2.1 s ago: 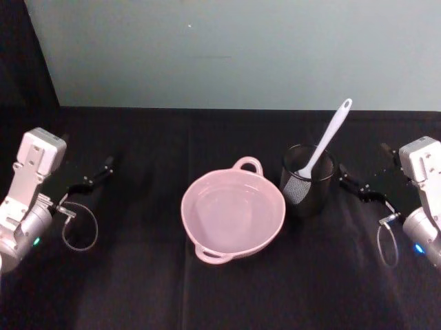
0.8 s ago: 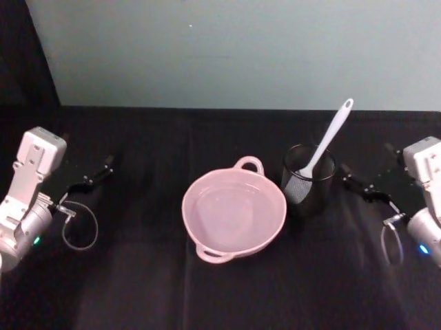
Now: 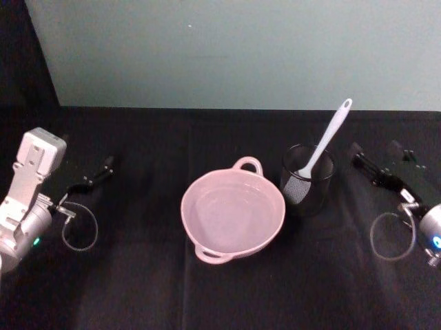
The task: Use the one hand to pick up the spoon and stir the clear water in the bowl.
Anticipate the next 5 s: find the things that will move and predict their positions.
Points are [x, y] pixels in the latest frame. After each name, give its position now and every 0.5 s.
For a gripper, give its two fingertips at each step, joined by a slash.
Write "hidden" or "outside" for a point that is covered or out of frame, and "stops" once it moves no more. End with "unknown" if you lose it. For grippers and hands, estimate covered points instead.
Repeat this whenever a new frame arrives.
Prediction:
white silicone spoon: [318, 152] [318, 152] [318, 152] [317, 152] [318, 144] [320, 118] [321, 101] [322, 96] [316, 96] [245, 120] [223, 170]
robot's right gripper: [353, 150]/[391, 145] [339, 120]/[360, 130] [334, 111]/[346, 122] [337, 113]/[342, 117] [338, 106]/[340, 107] [334, 79]/[337, 77] [331, 53]/[335, 50] [331, 53]/[335, 51] [331, 53]/[335, 51] [247, 81]/[251, 77] [223, 132]/[227, 129]

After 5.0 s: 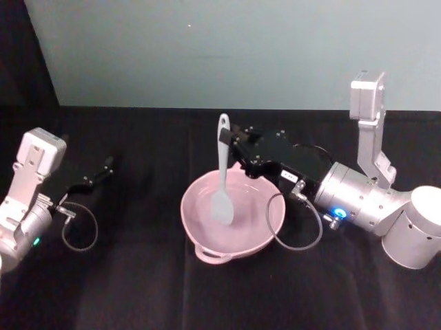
white silicone spoon: [223, 170] [212, 171] [250, 153] [242, 165] [216, 176] [226, 160] [247, 159] [240, 163] [219, 161] [236, 150] [252, 159]
robot's right gripper: [223, 132]/[227, 129] [210, 138]/[214, 135] [250, 116]/[254, 114] [249, 127]/[253, 124] [211, 144]/[214, 140] [220, 126]/[224, 123] [258, 120]/[262, 118] [227, 139]/[231, 135] [201, 132]/[205, 129] [246, 110]/[250, 108] [255, 125]/[259, 123]

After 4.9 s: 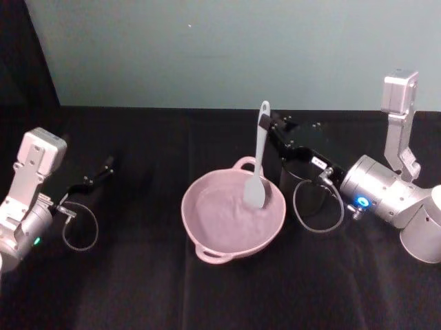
white silicone spoon: [259, 155] [223, 175] [240, 164] [258, 153] [239, 158] [221, 163] [219, 161] [245, 160] [232, 170] [211, 171] [230, 158]
robot's right gripper: [262, 120]/[266, 117] [224, 140]/[228, 136] [215, 129]/[218, 126] [261, 117]/[265, 115] [247, 134]/[250, 131] [212, 141]/[216, 138] [220, 124]/[224, 121] [263, 120]/[267, 118] [236, 136]/[240, 133] [205, 138]/[209, 135] [223, 119]/[227, 116]

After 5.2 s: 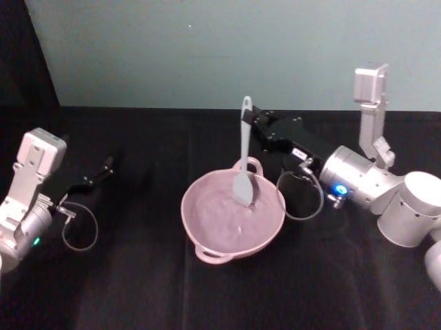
white silicone spoon: [245, 152] [249, 162] [211, 172] [211, 165] [245, 155] [222, 171] [208, 167] [231, 126] [258, 111] [278, 118] [298, 126]
robot's right gripper: [245, 115]/[249, 113] [250, 125]/[254, 123] [207, 139]/[211, 136] [201, 127]/[205, 124] [249, 115]/[253, 112] [222, 138]/[226, 135] [196, 139]/[200, 135] [224, 84]/[229, 80] [273, 55]/[278, 51] [305, 64]/[310, 61] [310, 84]/[315, 81]

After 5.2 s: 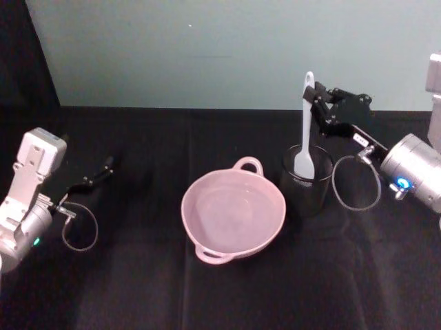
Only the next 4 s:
white silicone spoon: [306, 129] [310, 146] [318, 152] [323, 157] stops
robot's right gripper: [307, 92]/[312, 89] [321, 106]/[326, 105] [335, 112]/[339, 112] [344, 114]/[353, 116] [345, 118]/[363, 123] [360, 149]/[391, 144] [355, 176]/[391, 154] [349, 167]/[387, 146] [346, 173]/[382, 152]

